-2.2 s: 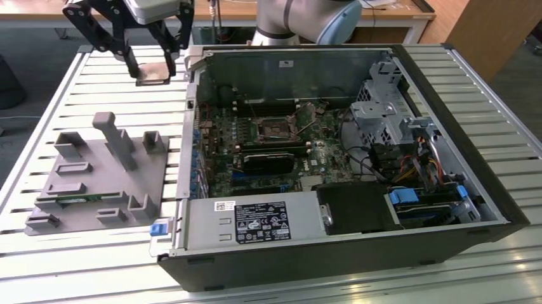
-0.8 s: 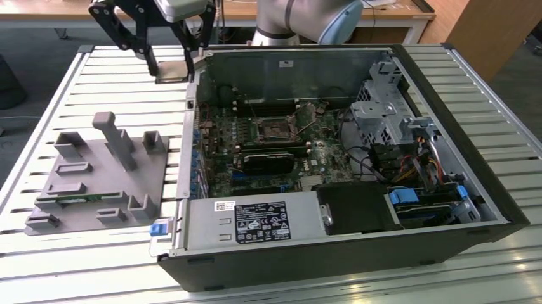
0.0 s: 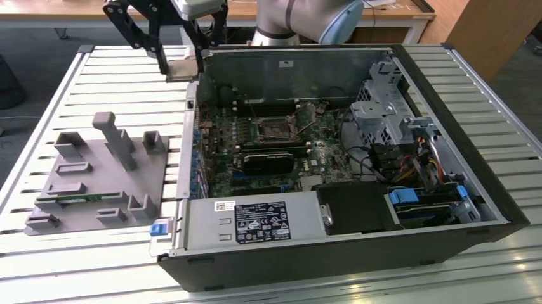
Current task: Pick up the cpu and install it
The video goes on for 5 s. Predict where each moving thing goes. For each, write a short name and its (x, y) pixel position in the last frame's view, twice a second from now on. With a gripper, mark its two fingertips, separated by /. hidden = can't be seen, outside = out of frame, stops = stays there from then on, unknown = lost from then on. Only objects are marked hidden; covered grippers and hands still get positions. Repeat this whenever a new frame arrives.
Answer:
square silver CPU: (182, 70) (187, 69) (192, 69) (197, 68) (201, 67) (208, 66) (214, 65) (221, 64) (226, 62) (231, 60) (241, 58)
gripper: (201, 90)/(170, 92) (206, 89)/(176, 91) (210, 88)/(181, 90) (215, 87)/(185, 89) (219, 86)/(189, 88) (224, 85)/(195, 87) (230, 84)/(201, 86) (236, 82)/(208, 85) (241, 80)/(213, 82) (246, 76)/(218, 78) (255, 74)/(228, 76)

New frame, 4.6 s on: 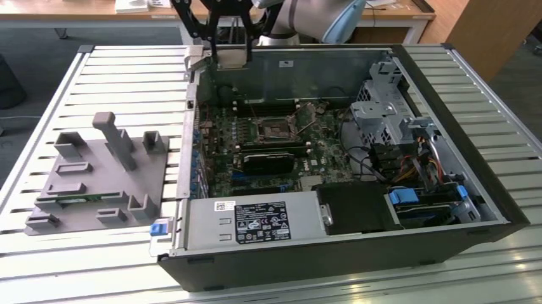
square silver CPU: (232, 59) (243, 58) (252, 57) (259, 55) (266, 53) (271, 50) (278, 48) (285, 47) (289, 47) stops
gripper: (247, 76)/(219, 78) (258, 74)/(230, 76) (266, 72)/(239, 74) (272, 71)/(245, 73) (278, 68)/(251, 70) (282, 63)/(256, 65) (288, 61)/(263, 63) (298, 61)/(273, 62) stops

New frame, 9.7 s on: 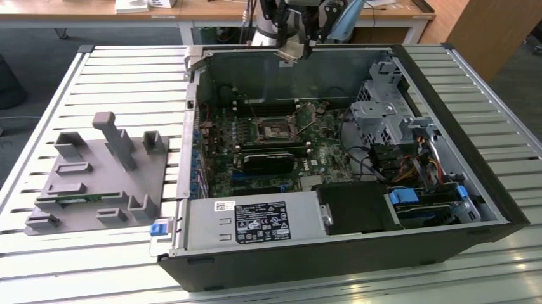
gripper: (304, 69)/(282, 60) (304, 70)/(283, 60) (303, 71)/(284, 60) (302, 72)/(283, 61) (301, 73)/(282, 61) (299, 73)/(282, 61) (298, 74)/(282, 61) stops

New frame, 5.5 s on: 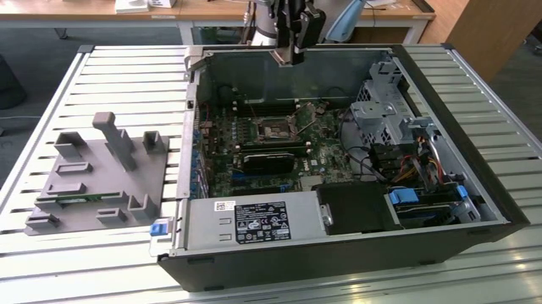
square silver CPU: (286, 56) (286, 56) (287, 57) (287, 57) (287, 57) (287, 60) (287, 62) (287, 65) (287, 70) (287, 73) (286, 74)
gripper: (295, 76)/(283, 62) (295, 77)/(283, 62) (294, 77)/(283, 62) (294, 78)/(284, 63) (293, 79)/(285, 64) (292, 82)/(286, 66) (291, 85)/(286, 69) (291, 88)/(286, 72) (290, 92)/(285, 76) stops

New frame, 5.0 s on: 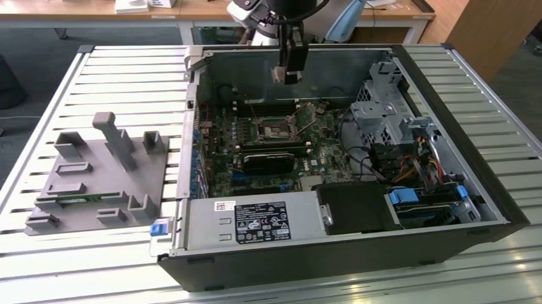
square silver CPU: (286, 74) (286, 76) (286, 78) (286, 80) (285, 83) (285, 84) (283, 88) (283, 90) (283, 92) stops
gripper: (290, 96)/(285, 80) (289, 98)/(284, 82) (289, 100)/(284, 84) (289, 101)/(284, 86) (288, 103)/(284, 88) (287, 106)/(282, 90) (286, 109)/(281, 94) (285, 111)/(281, 96) (285, 113)/(281, 97) stops

